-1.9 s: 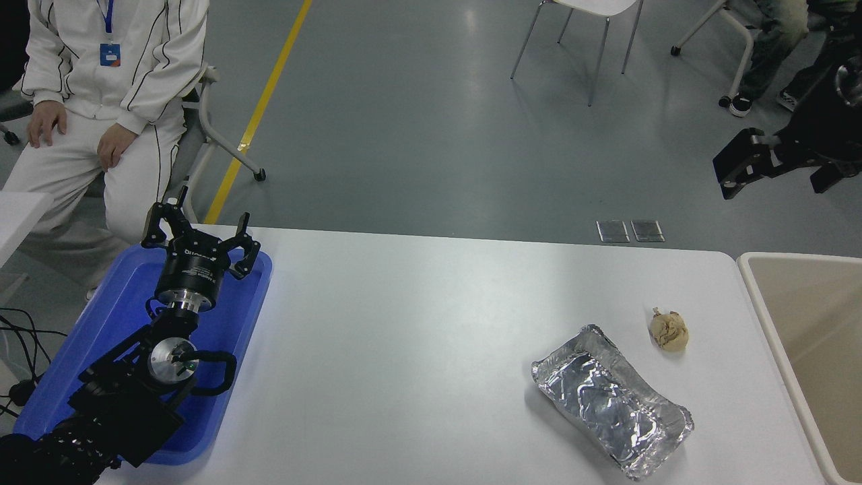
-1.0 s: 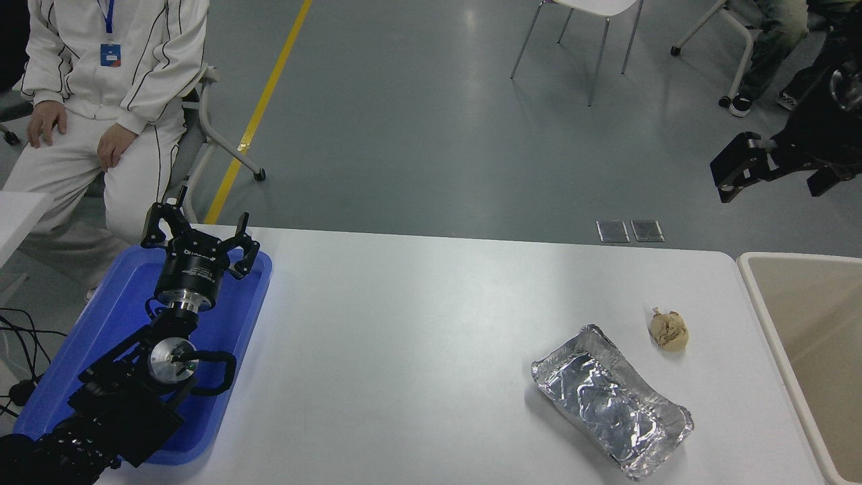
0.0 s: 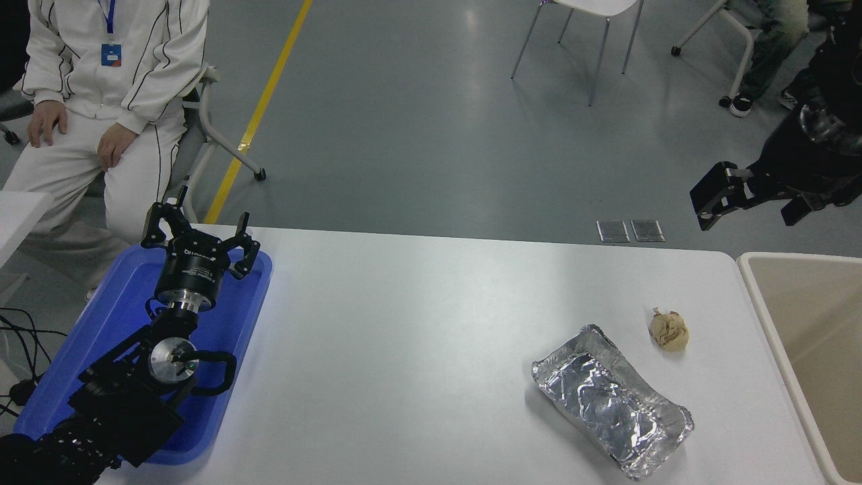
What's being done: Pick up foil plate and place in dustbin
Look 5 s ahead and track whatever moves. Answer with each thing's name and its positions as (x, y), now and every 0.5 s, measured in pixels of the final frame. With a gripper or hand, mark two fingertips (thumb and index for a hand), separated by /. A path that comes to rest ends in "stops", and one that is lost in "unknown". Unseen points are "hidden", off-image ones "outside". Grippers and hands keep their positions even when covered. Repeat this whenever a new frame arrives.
aluminium foil tray: (612, 400) (612, 400) (612, 400) (612, 400) (612, 400) (612, 400) (612, 400) (612, 400) (610, 402) (618, 402) (641, 389)
left hand of seated person: (63, 132)/(49, 144) (63, 132)/(49, 144) (63, 131)/(48, 142) (68, 134)/(56, 147) (84, 145)/(78, 164) (94, 160)/(98, 180) (101, 152)/(110, 167) (105, 152)/(116, 165) (108, 148)/(119, 160) (110, 146)/(122, 156) (112, 145)/(124, 155)
right hand of seated person: (100, 154)/(104, 170) (100, 154)/(104, 170) (99, 150)/(103, 166) (93, 142)/(98, 158) (84, 133)/(89, 148) (88, 147)/(93, 164) (86, 142)/(91, 160) (90, 144)/(93, 160) (93, 140)/(96, 156) stops
robot's right gripper: (706, 224)/(784, 220) (687, 252)/(754, 249) (681, 279)/(742, 264) (653, 317)/(704, 299) (636, 346)/(683, 328) (626, 378)/(669, 360) (614, 388)/(652, 371) (621, 383)/(647, 371) (633, 384)/(633, 384) (638, 391)/(638, 391) (671, 371)/(671, 371)

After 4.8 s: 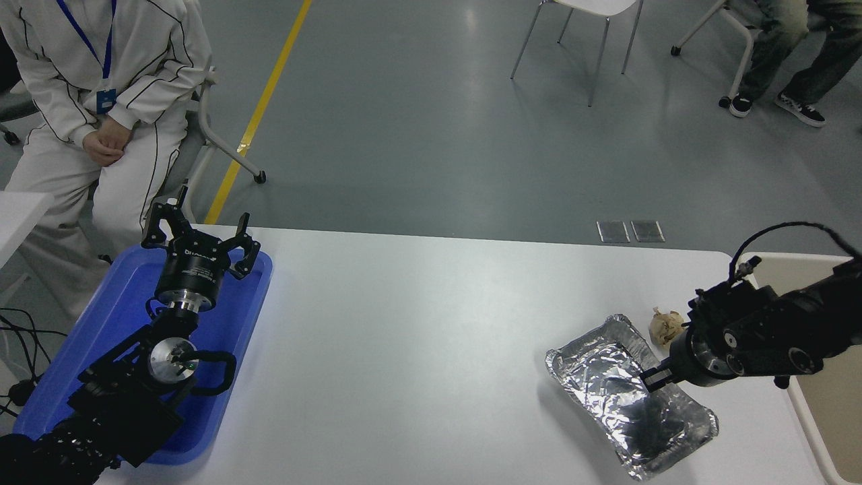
aluminium foil tray: (630, 396) (657, 380) (683, 350) (697, 312) (705, 281) (752, 280) (836, 292) hidden hidden hidden (855, 362)
robot's right gripper: (657, 379)/(657, 379) (687, 357)/(687, 357) (720, 328)/(720, 328) (739, 292)/(739, 292) (741, 256)/(741, 256) (794, 268)/(794, 268) outside outside outside outside outside

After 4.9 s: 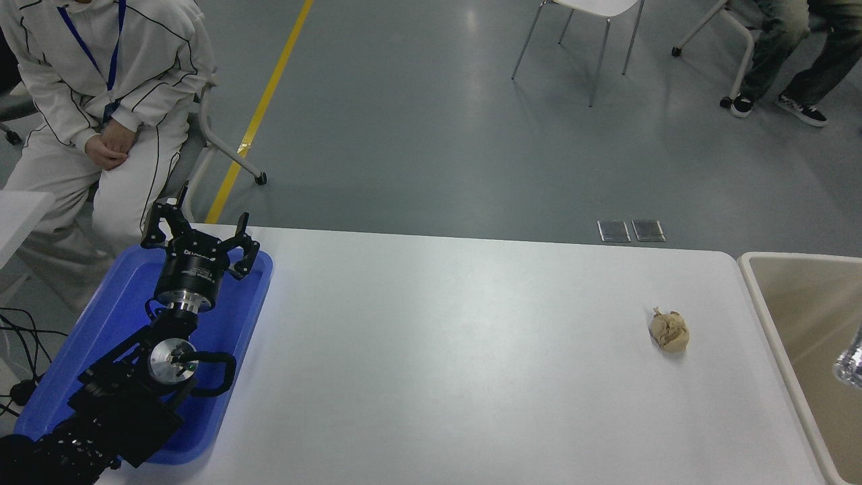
robot's right gripper: outside outside outside outside outside outside (860, 331)/outside (838, 317)/outside (795, 298)/outside (746, 274)/(827, 278) (713, 219)/(793, 215)

